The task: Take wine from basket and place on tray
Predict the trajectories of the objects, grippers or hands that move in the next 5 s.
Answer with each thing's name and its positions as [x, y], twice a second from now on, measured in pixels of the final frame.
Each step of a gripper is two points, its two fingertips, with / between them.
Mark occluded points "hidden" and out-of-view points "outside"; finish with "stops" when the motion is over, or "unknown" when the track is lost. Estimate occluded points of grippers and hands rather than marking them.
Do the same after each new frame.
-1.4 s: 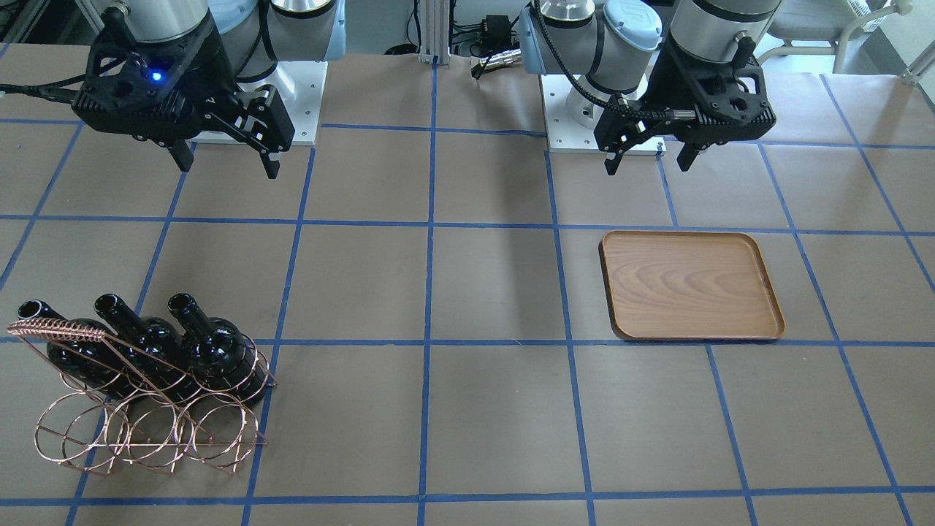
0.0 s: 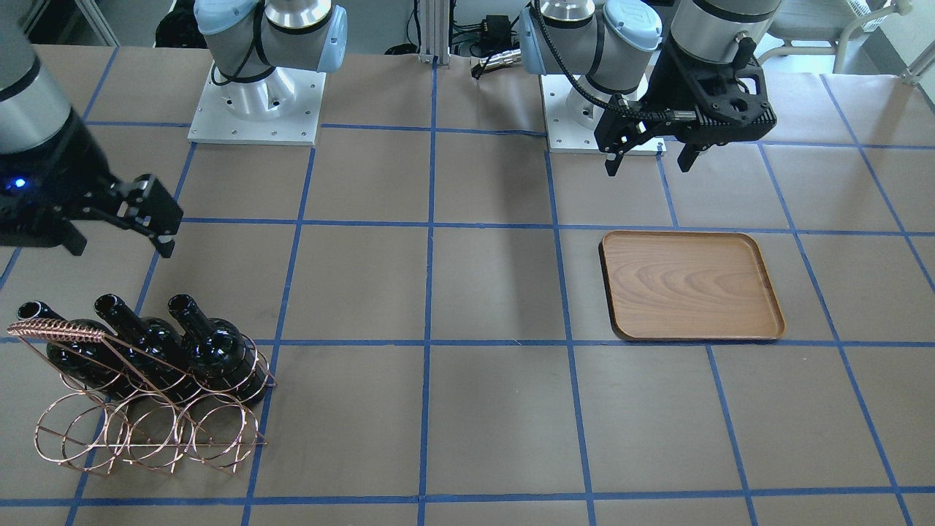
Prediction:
dark wine bottle: [150, 348] [150, 348] [150, 348] [148, 344] [173, 324] [238, 286] [303, 247] [424, 254] [474, 265] [486, 267] [498, 269]
robot's left gripper: [678, 167]/[612, 170] [678, 167]/[612, 170] [678, 167]/[612, 170] [678, 166]/[613, 169] [679, 167]/[613, 170] [680, 167]/[614, 170] [689, 166]/[622, 170] [712, 168]/[645, 171] [722, 168]/[656, 172] stops
robot's right gripper: [141, 279]/[60, 278] [141, 317]/[67, 316] [150, 315]/[94, 314] [136, 314]/[110, 314] [107, 260]/[78, 260] [160, 167]/[133, 165] [317, 179]/[293, 176] [446, 206]/[425, 202] [505, 216]/[484, 212] [519, 222]/[467, 212] [452, 224]/[385, 216]

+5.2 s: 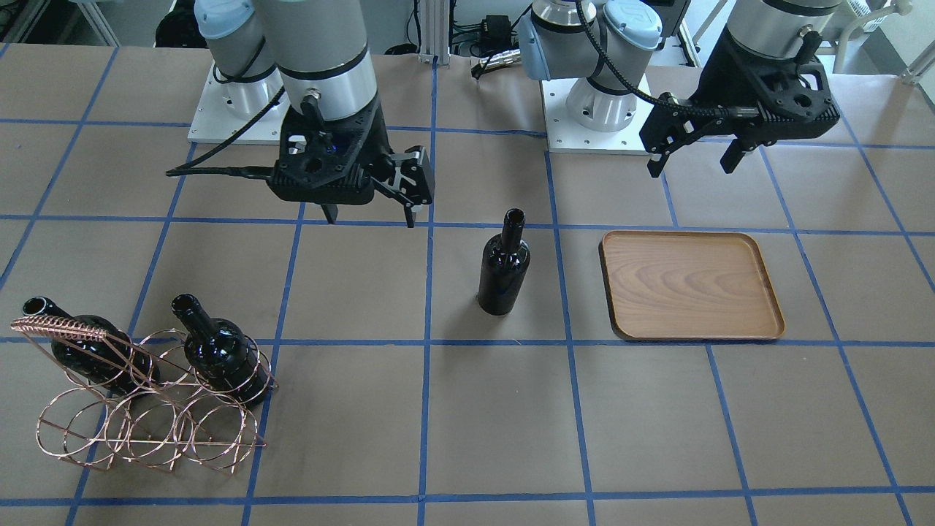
dark wine bottle: [504, 270] [504, 270] [504, 270] [504, 270] [504, 270] [504, 270] [504, 270] [507, 271] [513, 274] [519, 276] [577, 269]
robot's left gripper: [721, 169]/[654, 173] [699, 180]/[633, 182] [666, 184]/[600, 181] [608, 179]/[540, 167] [558, 187]/[493, 173] [543, 215]/[482, 203] [536, 233]/[481, 221] [526, 238]/[489, 230] [520, 239]/[496, 233] [531, 241]/[510, 236] [614, 244]/[592, 239]
robot's right gripper: [410, 220]/[339, 217] [307, 211]/[228, 214] [270, 194]/[187, 200] [269, 186]/[186, 191] stops

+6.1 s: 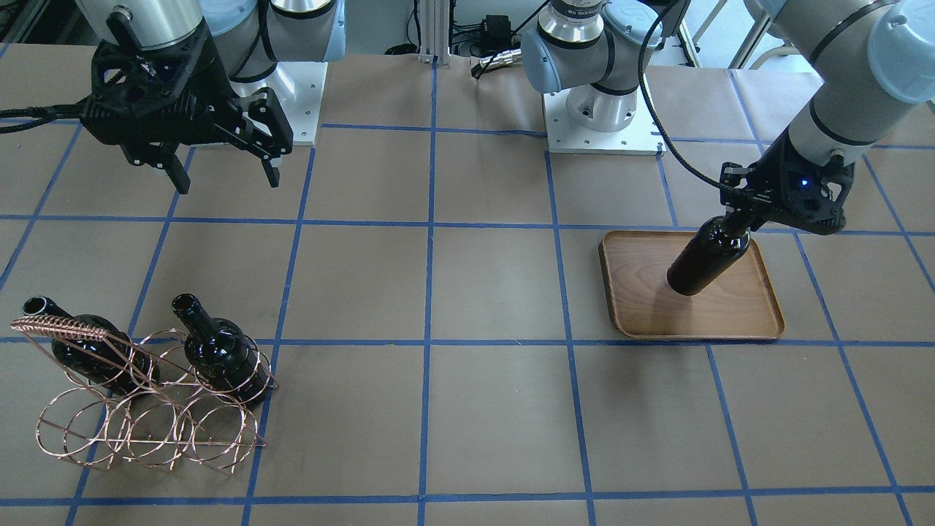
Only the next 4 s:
robot's left gripper: [750, 226]/[728, 220] [759, 225]/[739, 219] [758, 229]/[738, 223] [757, 232]/[737, 226] [783, 215]/[727, 203] [801, 162]/[732, 159] [733, 154]/[663, 154] [685, 156]/[615, 151] [682, 154]/[611, 147]

